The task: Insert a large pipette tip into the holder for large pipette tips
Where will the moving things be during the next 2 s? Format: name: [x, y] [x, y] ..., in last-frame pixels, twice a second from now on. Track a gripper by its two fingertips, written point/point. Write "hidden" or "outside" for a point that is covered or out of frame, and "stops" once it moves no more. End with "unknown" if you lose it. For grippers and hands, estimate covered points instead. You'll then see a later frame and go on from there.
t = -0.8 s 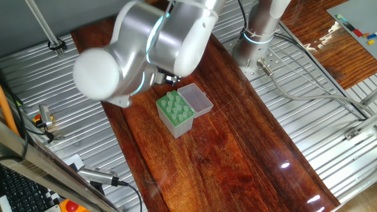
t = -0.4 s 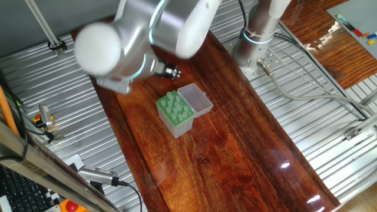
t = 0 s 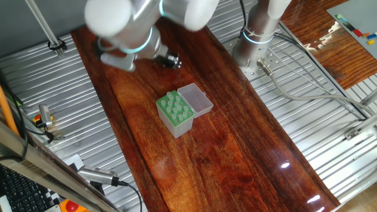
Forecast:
gripper: [174, 64]/[164, 61] [174, 61]/[164, 58] [174, 62]/[164, 58] [171, 59]/[161, 56] [166, 56]/[157, 54]

